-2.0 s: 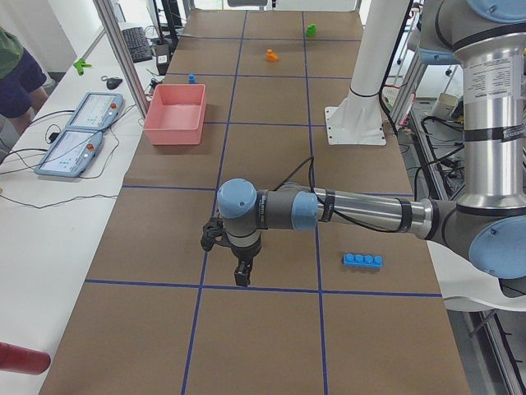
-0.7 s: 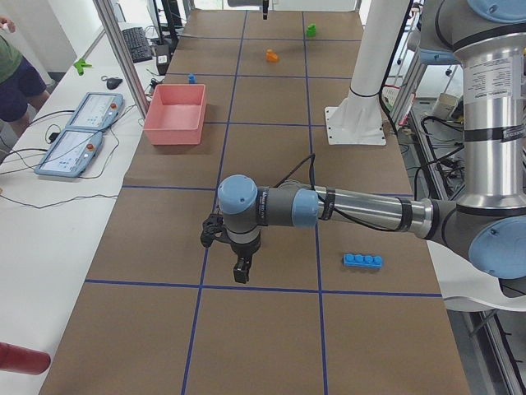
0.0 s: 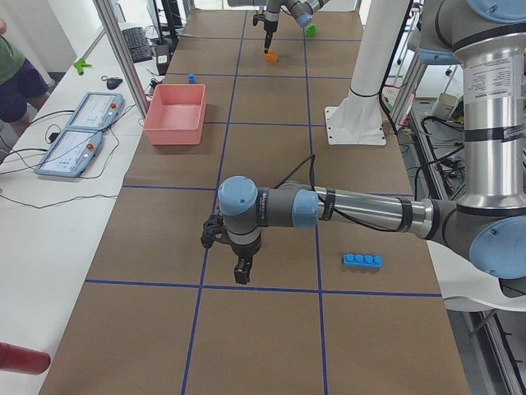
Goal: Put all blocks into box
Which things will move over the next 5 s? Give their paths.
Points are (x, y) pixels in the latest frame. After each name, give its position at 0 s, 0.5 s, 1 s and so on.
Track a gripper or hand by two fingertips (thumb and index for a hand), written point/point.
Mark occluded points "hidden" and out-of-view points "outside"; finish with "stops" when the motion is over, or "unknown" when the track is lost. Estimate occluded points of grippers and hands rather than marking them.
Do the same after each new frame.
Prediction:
orange block: (271, 56) (271, 56) (271, 56) (269, 56) (254, 55) (235, 58) (213, 66) (192, 73) (187, 78) (183, 82) (182, 88)
person's hand: outside outside outside outside outside outside outside outside outside (29, 67)/(33, 72) (22, 76)/(26, 81)
robot's right gripper: (267, 51)/(269, 44) (269, 58)/(271, 51) (270, 57)/(271, 54) (268, 56)/(269, 54) (250, 54)/(251, 53) (235, 54)/(236, 52) (215, 60)/(216, 57) (190, 72)/(191, 68) (179, 81)/(180, 77) (178, 84)/(180, 78) (177, 84)/(181, 74)

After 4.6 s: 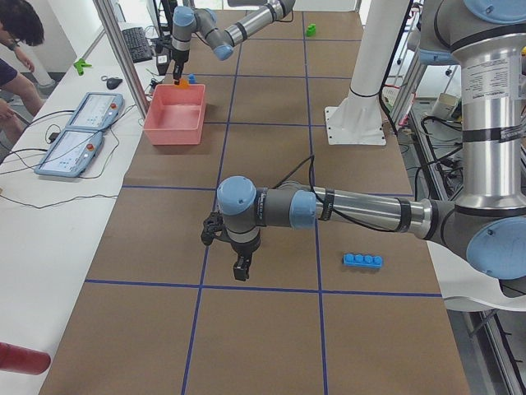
orange block: (182, 83) (182, 89) (183, 95) (183, 100) stops
purple block: hidden hidden hidden (251, 227) (251, 227) (251, 227) (251, 227) (251, 227) (248, 222) (246, 215) (243, 208)
person's hand: (29, 67)/(33, 72) (21, 78)/(24, 83) (13, 90)/(15, 95) (6, 100)/(7, 105) stops
robot's left gripper: (245, 275)/(254, 248) (237, 270)/(248, 243) (219, 250)/(233, 226) (229, 234)/(246, 215) (239, 231)/(258, 217) (244, 230)/(264, 219) (241, 229)/(262, 219) (238, 235)/(259, 225) (239, 236)/(258, 226) (245, 233)/(252, 228) (244, 213)/(248, 206)
robot's right gripper: (178, 84)/(181, 77) (176, 84)/(180, 73) (179, 72)/(184, 62) (202, 59)/(205, 50) (228, 50)/(229, 42) (236, 47)/(236, 40) (237, 48)/(237, 40) (238, 49)/(238, 42) stops

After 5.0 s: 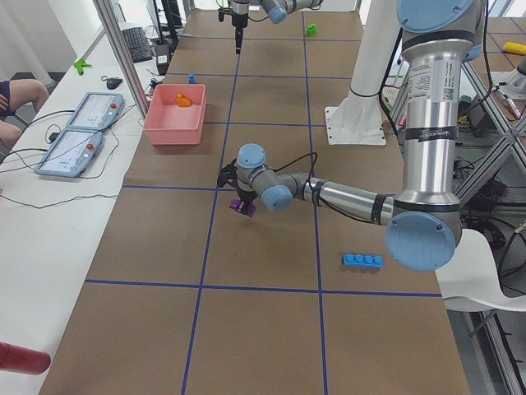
purple block: (242, 207) (224, 172) (206, 136) (191, 106) (191, 116) (191, 126) hidden hidden hidden hidden hidden
person's hand: (6, 100)/(7, 105) (6, 100)/(7, 105) (6, 100)/(7, 105) (6, 100)/(8, 105) (8, 100)/(9, 105) (10, 100)/(11, 105) (23, 95)/(26, 99) (38, 90)/(43, 92) (31, 97)/(36, 101) (20, 107)/(25, 112) (21, 109)/(26, 113)
robot's left gripper: (244, 211)/(248, 204) (232, 164)/(233, 156) (217, 129)/(216, 122) (196, 108)/(195, 102) (186, 112)/(185, 107) (186, 109)/(185, 98) (197, 118)/(196, 101) (217, 158)/(220, 140) (221, 162)/(224, 143) stops
robot's right gripper: (239, 53)/(239, 45) (239, 53)/(238, 46) (238, 54)/(237, 46) (238, 54)/(237, 47) (239, 55)/(238, 48) (238, 57)/(238, 49) (230, 60)/(230, 51) (209, 67)/(211, 57) (196, 75)/(198, 65) (194, 80)/(196, 71) (195, 83)/(196, 74)

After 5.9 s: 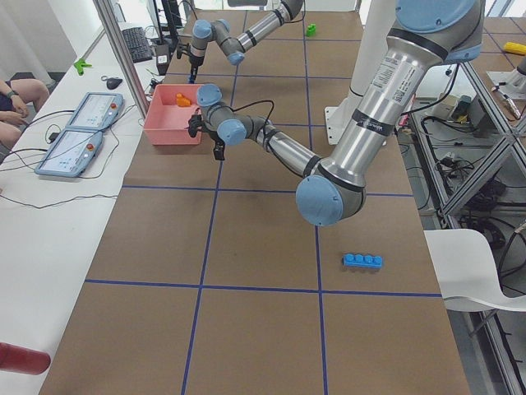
small blue block: (192, 79) (184, 76) (176, 74) (178, 76) (185, 81) (189, 84) hidden hidden (197, 100) stops
robot's left gripper: (223, 160)/(226, 142) (223, 160)/(226, 142) (222, 160)/(226, 142) (223, 159)/(226, 141) (223, 160)/(227, 142) (223, 160)/(227, 142) (223, 161)/(227, 143) (234, 172)/(238, 154) (261, 205)/(264, 185) (288, 241)/(289, 220) (315, 262)/(317, 240)
robot's right gripper: (192, 80)/(192, 76) (177, 67)/(178, 64) (170, 64)/(172, 61) (181, 78)/(183, 74) (188, 81)/(189, 77) (191, 84)/(192, 78) (190, 83)/(193, 71) (203, 70)/(205, 59) (231, 56)/(231, 46) (259, 46)/(258, 37) (274, 36)/(272, 28)

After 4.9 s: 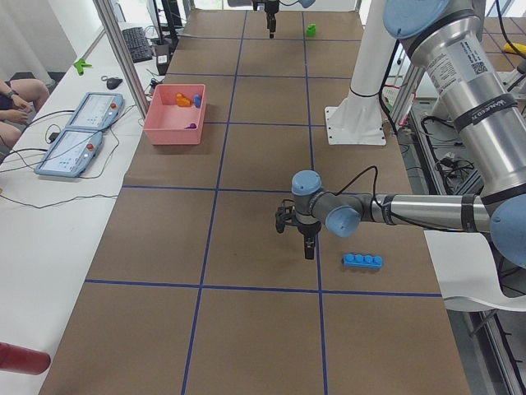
long blue block: (362, 261) (362, 261) (362, 261) (362, 261) (362, 256) (359, 236) hidden hidden (264, 118) (246, 109) (218, 95)
robot's left gripper: (309, 258)/(310, 236) (333, 266)/(336, 245) (345, 273)/(349, 252) (352, 272)/(355, 255) (355, 265)/(356, 256) (354, 244)/(355, 236) (331, 201)/(331, 193) (297, 163)/(297, 155) (268, 131)/(267, 123) (237, 110)/(235, 103) (209, 98)/(207, 92)
robot's right gripper: (272, 38)/(270, 29) (280, 33)/(277, 24) (285, 30)/(281, 21) (285, 29)/(281, 20) (284, 29)/(281, 20) (283, 29)/(280, 21) (280, 32)/(276, 23) (277, 34)/(274, 25) stops

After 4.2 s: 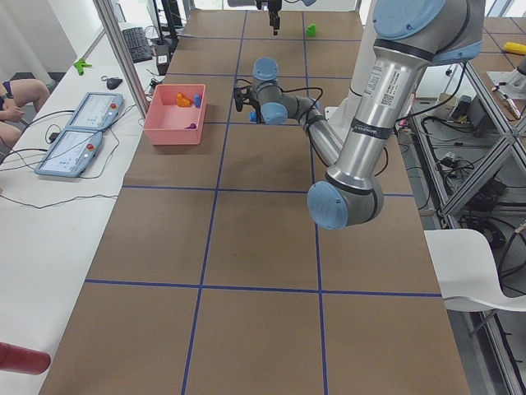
long blue block: (264, 118) (236, 104) (212, 97) (195, 109) (183, 118) stops
robot's left gripper: (258, 123)/(257, 116) (227, 105)/(225, 99) (198, 96)/(196, 90) (179, 103)/(176, 98) (179, 105)/(174, 94) (186, 106)/(182, 91) (202, 131)/(202, 115) (217, 169)/(223, 152) (218, 209)/(232, 192) (219, 216)/(233, 198) (220, 215)/(234, 197)
robot's right gripper: (277, 34)/(273, 25) (276, 35)/(273, 26) (276, 35)/(273, 26) (276, 35)/(273, 26) (276, 35)/(273, 26) (283, 33)/(278, 24) (294, 30)/(289, 22) (306, 28)/(300, 21) (311, 29)/(304, 23) (312, 31)/(304, 25) (312, 32)/(306, 28)

